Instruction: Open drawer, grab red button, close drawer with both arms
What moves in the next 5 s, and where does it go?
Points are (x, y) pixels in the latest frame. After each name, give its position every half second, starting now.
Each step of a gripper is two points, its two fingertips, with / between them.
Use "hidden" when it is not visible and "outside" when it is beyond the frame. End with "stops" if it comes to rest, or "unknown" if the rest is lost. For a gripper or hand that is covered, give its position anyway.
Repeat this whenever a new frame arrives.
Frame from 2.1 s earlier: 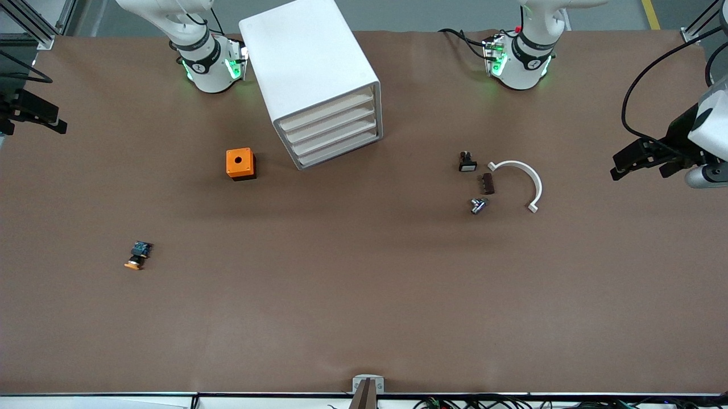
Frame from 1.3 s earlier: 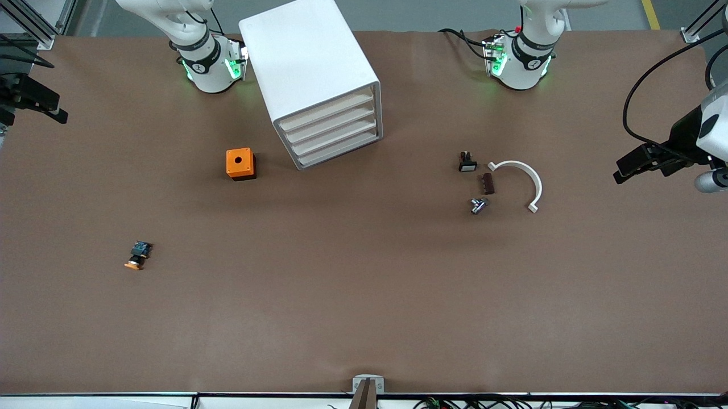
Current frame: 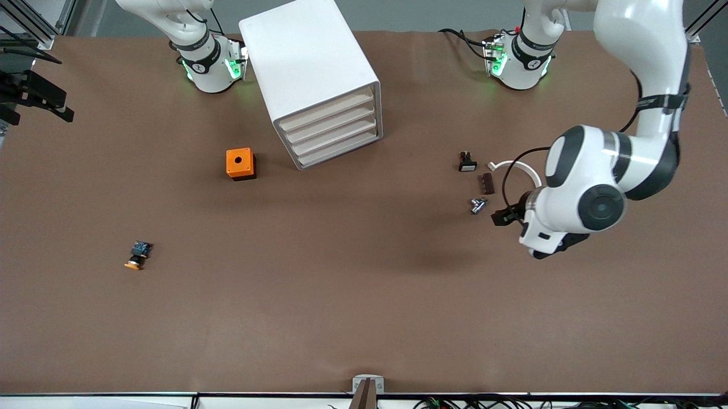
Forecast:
white drawer: (316, 91) (316, 91) (316, 91) (316, 91) (316, 91) (316, 91) (316, 91) (316, 91) (321, 100) (332, 122) (339, 139)
robot's left gripper: (499, 214)/(531, 200) (452, 206)/(480, 187) (407, 192)/(425, 164) (382, 179)/(387, 149) (363, 155)/(365, 132) (357, 134)/(359, 118) (352, 120)/(353, 108) (352, 116)/(352, 111) (355, 121)/(355, 116) (369, 144)/(369, 140) (382, 162)/(382, 157)
robot's right gripper: (20, 120)/(71, 118) (25, 122)/(76, 118) (26, 122)/(76, 118) (25, 122)/(75, 118) (25, 121)/(75, 117) (26, 121)/(76, 117) (24, 121)/(74, 117) (25, 121)/(75, 117) (25, 122)/(75, 119) (34, 131)/(83, 127) (37, 144)/(86, 141)

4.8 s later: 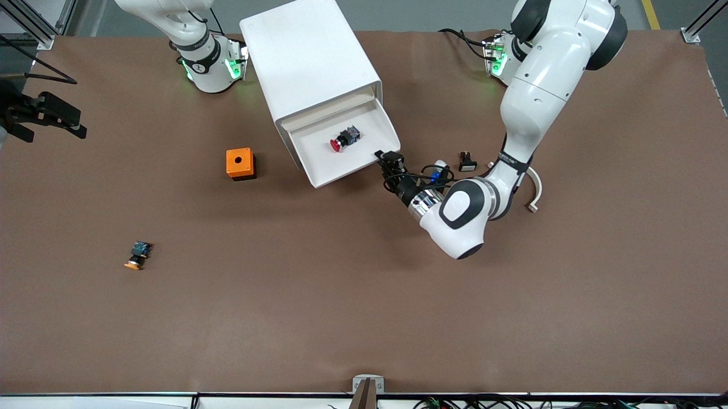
robot's left gripper: (376, 155)/(376, 151) (386, 167)/(386, 160) (389, 194)/(402, 165) (424, 209)/(449, 186) (518, 187)/(549, 172) (592, 152)/(626, 140) (606, 143)/(641, 134) (600, 139)/(638, 132) (598, 147)/(639, 141) (610, 143)/(655, 139) (617, 153)/(661, 150)
robot's right gripper: (34, 138)/(83, 134) (44, 165)/(92, 163) (77, 174)/(121, 177) (171, 152)/(208, 169) (204, 147)/(236, 169) (274, 141)/(301, 163) (312, 130)/(336, 153) (326, 128)/(350, 151) (341, 129)/(364, 152) stops

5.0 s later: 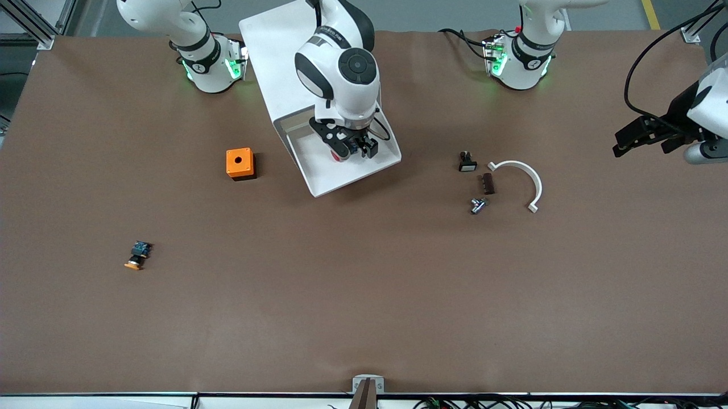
red push button: (346, 148) (346, 148) (346, 148) (302, 169) (225, 206) (170, 235) (151, 248) (149, 255) (155, 259) (160, 260) (163, 260)
robot's left gripper: (617, 153)/(661, 150) (614, 146)/(658, 144) (623, 138)/(670, 136) (631, 135)/(679, 133) (629, 147)/(676, 144) (624, 145)/(670, 142) (533, 149)/(573, 146) (447, 181)/(483, 173) (410, 194)/(442, 185) (379, 200)/(408, 186) (361, 190)/(390, 177)
robot's right gripper: (343, 132)/(364, 153) (346, 138)/(359, 151) (345, 141)/(355, 151) (313, 154)/(325, 164) (223, 194)/(239, 199) (165, 223)/(180, 223) (145, 236)/(160, 236) (147, 244)/(161, 244) (154, 250)/(167, 249) stops

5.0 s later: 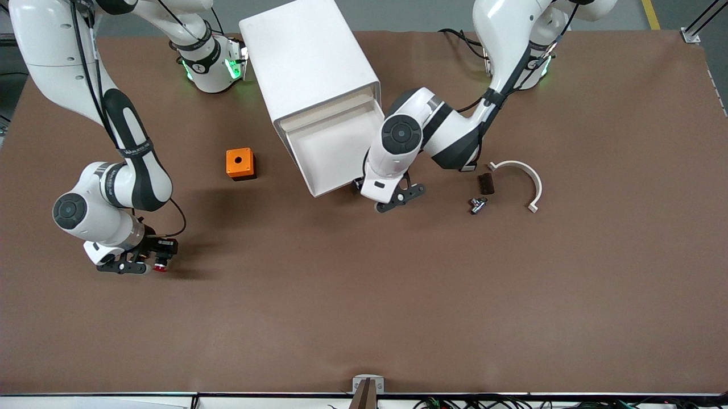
white drawer: (340, 143) (334, 133) (327, 117) (320, 100) (316, 91) stops
robot's left gripper: (361, 190)/(390, 177) (348, 177)/(376, 164) (336, 164)/(364, 151) (329, 154)/(357, 141) (322, 144)/(348, 130) (319, 146)/(345, 131) (344, 182)/(373, 165) (433, 188)/(467, 172) (508, 182)/(545, 172) (552, 163)/(590, 159) (566, 154)/(605, 153)
robot's right gripper: (160, 250)/(173, 251) (163, 250)/(176, 251) (159, 249)/(180, 251) (155, 248)/(183, 251) (152, 241)/(182, 242) (125, 207)/(160, 207) (82, 177)/(120, 177) (65, 176)/(106, 176) (59, 175)/(102, 173) (38, 161)/(83, 161) (32, 154)/(77, 154)

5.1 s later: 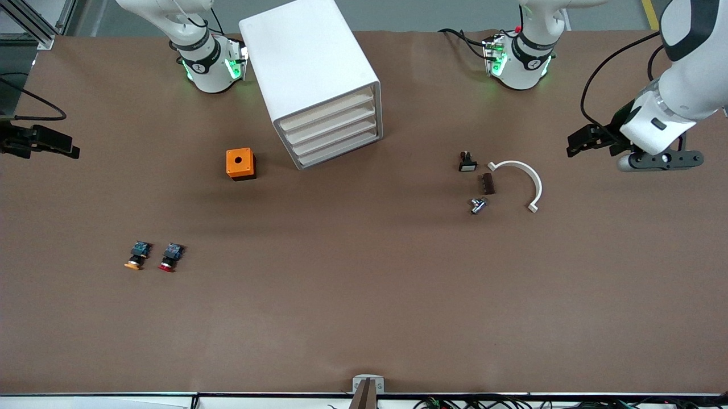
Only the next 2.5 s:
robot's left gripper: (569, 154)/(609, 153) (587, 142)/(629, 141) (602, 134)/(647, 134) (607, 132)/(653, 132) (608, 137)/(653, 138) (609, 144)/(655, 143)
robot's right gripper: (31, 153)/(76, 154) (14, 148)/(61, 149) (18, 132)/(66, 131) (27, 123)/(73, 122) (26, 115)/(72, 114) (24, 112)/(71, 111)

